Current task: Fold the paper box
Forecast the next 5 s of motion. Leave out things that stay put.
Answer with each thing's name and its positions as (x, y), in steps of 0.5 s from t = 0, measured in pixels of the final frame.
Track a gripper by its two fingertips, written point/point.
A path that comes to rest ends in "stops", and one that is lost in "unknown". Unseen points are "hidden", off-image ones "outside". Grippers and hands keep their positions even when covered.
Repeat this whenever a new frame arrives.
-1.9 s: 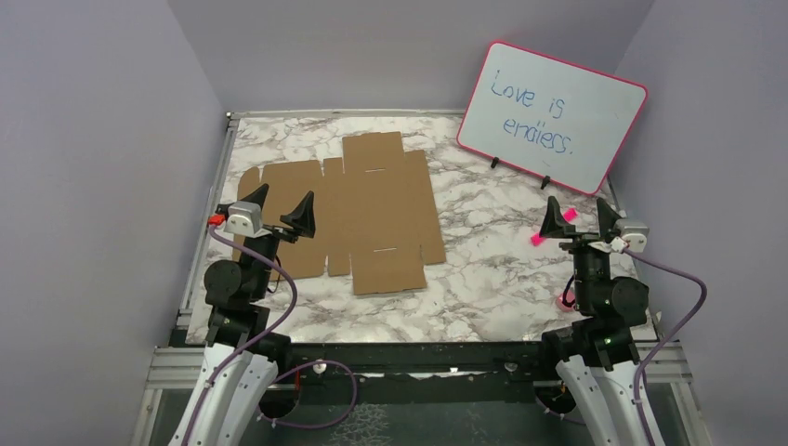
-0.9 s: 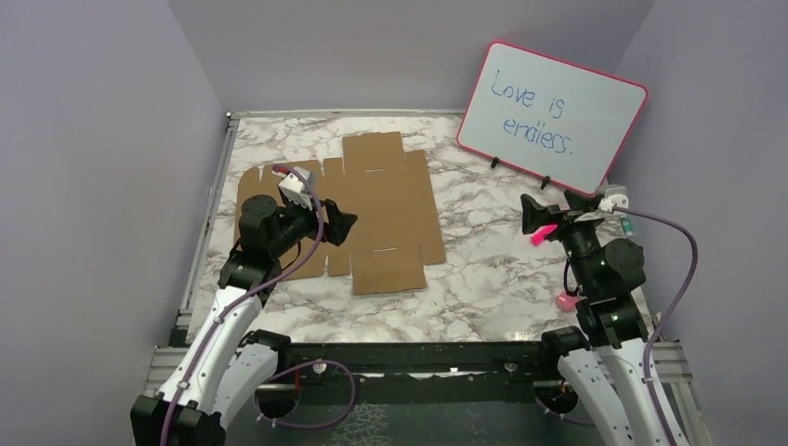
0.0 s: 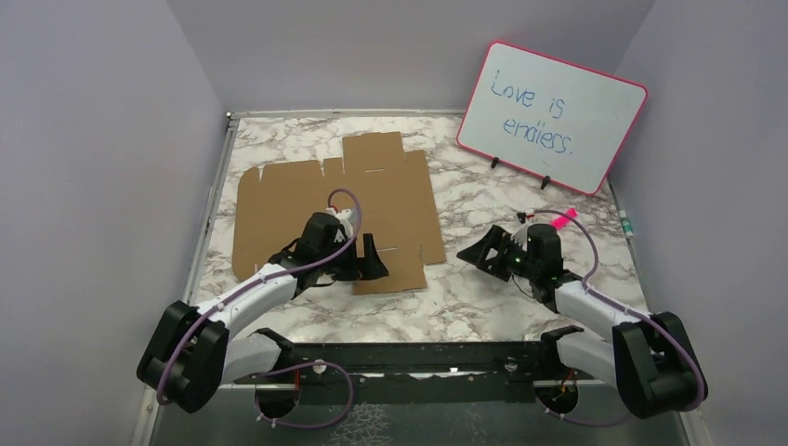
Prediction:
flat brown cardboard box blank: (341, 216) (341, 216) (346, 214) (346, 203) (347, 205) (347, 205) (347, 205) (362, 191) (376, 210) (382, 224) (384, 228)
robot's left gripper: (362, 272)/(387, 271) (378, 289)/(393, 289) (399, 288)/(411, 289) (425, 259)/(439, 263) (340, 222)/(370, 221) (314, 223)/(347, 225) (311, 220)/(344, 223) (307, 214)/(341, 216) (294, 189)/(326, 184) (295, 193)/(325, 186) (298, 230)/(327, 220)
robot's right gripper: (459, 253)/(477, 264) (438, 255)/(449, 265) (431, 236)/(437, 242) (436, 188)/(440, 190) (444, 198)/(460, 204) (442, 228)/(454, 240) (423, 233)/(427, 238) (439, 202)/(439, 203) (469, 200)/(469, 200) (472, 185)/(475, 187) (464, 210)/(478, 215)

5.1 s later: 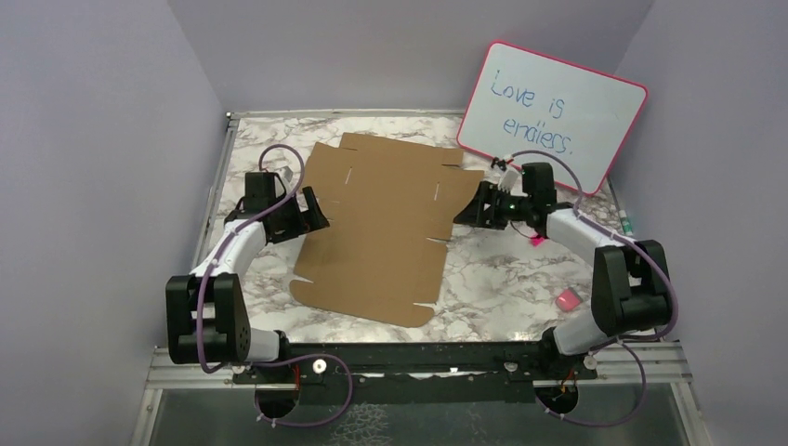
flat brown cardboard box blank: (384, 228) (384, 228) (394, 234) (403, 233) (405, 237) (413, 252) stops
robot's left gripper: (298, 233)/(327, 223) (303, 240)/(331, 229) (325, 267)/(351, 255) (318, 224)/(346, 214) (345, 224)/(372, 216) (355, 256)/(381, 249) (342, 229)/(369, 222) (328, 187)/(353, 176) (329, 179)/(351, 167) stops
robot's right gripper: (456, 219)/(471, 223) (454, 224)/(471, 226) (457, 222)/(475, 222) (444, 220)/(462, 219) (429, 221)/(447, 221) (438, 252)/(457, 252) (444, 239)/(466, 237) (425, 212)/(445, 211) (413, 215)/(432, 216) stops

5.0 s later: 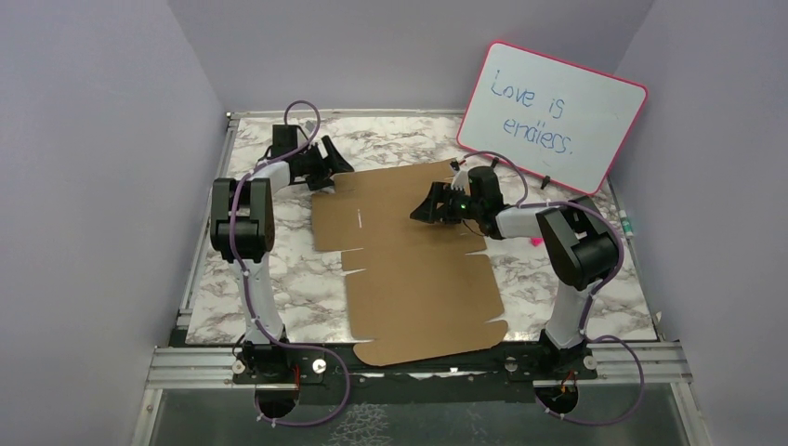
robot's left gripper: (335, 181)/(352, 169) (340, 173)/(357, 162) (357, 170)/(378, 162) (354, 173)/(377, 166) (317, 171)/(341, 161) (304, 221)/(324, 208) (317, 220)/(323, 216) (326, 212)/(326, 212) (341, 211)/(341, 211) (368, 207)/(369, 207) (369, 208)/(376, 210)

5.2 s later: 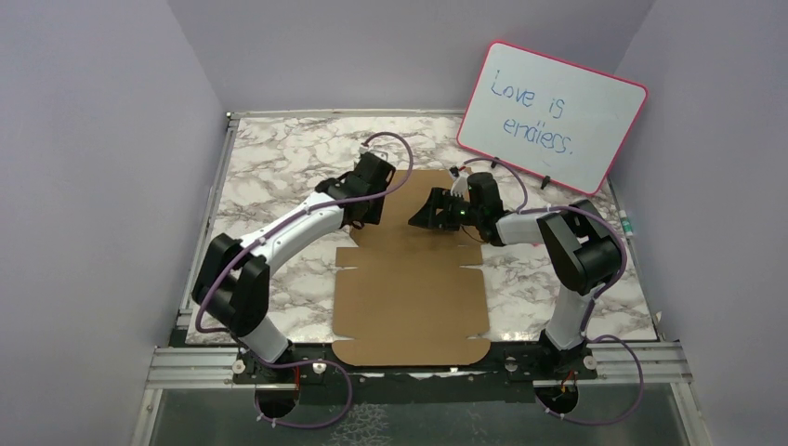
robot's left gripper: (353, 211)/(370, 215) (313, 228)/(344, 225) (328, 257)/(355, 248) (331, 262)/(358, 253) (335, 259)/(360, 249) (338, 254)/(358, 246) (358, 250)/(369, 247) (367, 249)/(372, 249) (355, 241)/(367, 242) (359, 233)/(387, 235) (379, 241)/(408, 244)
robot's right gripper: (409, 222)/(427, 224) (411, 219)/(428, 220) (417, 240)/(434, 240) (416, 242)/(433, 242) (415, 242)/(431, 242) (415, 242)/(431, 241) (415, 241)/(430, 241) (415, 241)/(430, 241) (417, 240)/(434, 240) (443, 226)/(470, 225) (467, 251)/(493, 257)

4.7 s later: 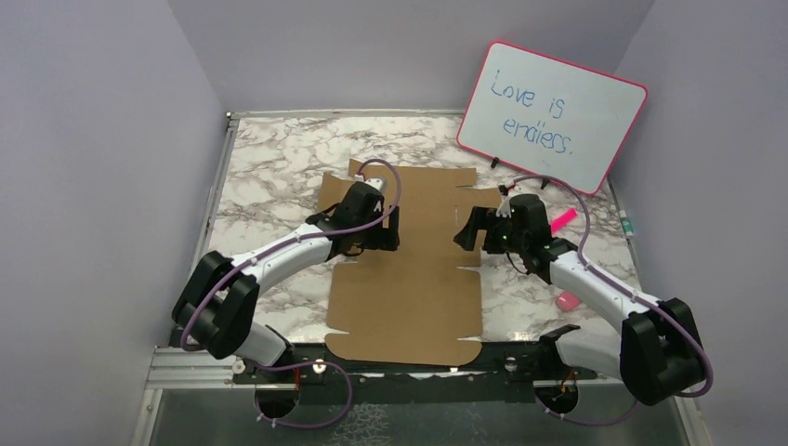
robot's left gripper: (368, 238)/(397, 241) (380, 245)/(408, 247) (381, 248)/(407, 250) (379, 251)/(405, 251) (377, 254)/(403, 254) (377, 254)/(403, 254) (376, 255)/(402, 254) (376, 257)/(402, 255) (367, 250)/(395, 248) (367, 225)/(394, 221) (371, 230)/(397, 226)
robot's right gripper: (457, 237)/(485, 239) (466, 254)/(488, 260) (466, 253)/(479, 256) (457, 237)/(468, 237) (460, 238)/(475, 238) (464, 250)/(477, 252) (463, 248)/(466, 248) (454, 248)/(458, 247) (473, 226)/(484, 225) (488, 207)/(500, 210) (479, 217)/(484, 218)

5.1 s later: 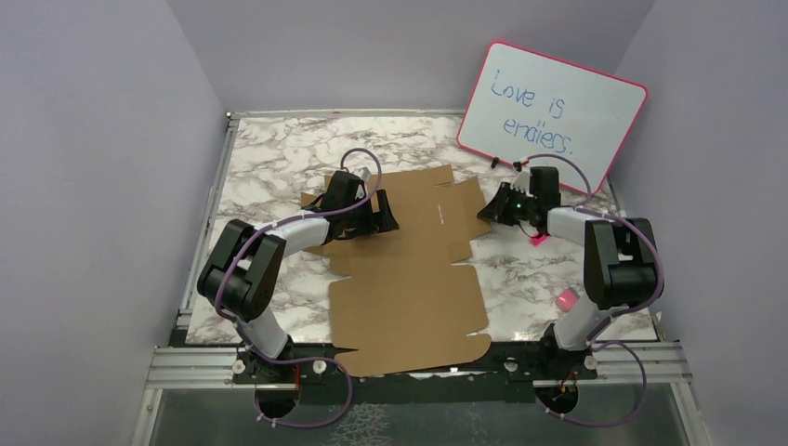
robot's left gripper: (371, 231)/(397, 226) (374, 230)/(400, 225) (375, 230)/(400, 225) (376, 230)/(400, 224) (371, 236)/(396, 230) (373, 211)/(399, 206) (373, 221)/(399, 216) (373, 222)/(399, 217) (374, 221)/(400, 216) (371, 221)/(397, 215) (322, 180)/(348, 170)
robot's right gripper: (479, 215)/(482, 215) (469, 204)/(471, 203) (453, 205)/(456, 205) (440, 211)/(443, 209) (454, 209)/(464, 206) (458, 170)/(474, 170) (447, 178)/(460, 180) (446, 178)/(451, 178) (430, 169)/(435, 168) (435, 178)/(446, 175) (437, 182)/(461, 177)

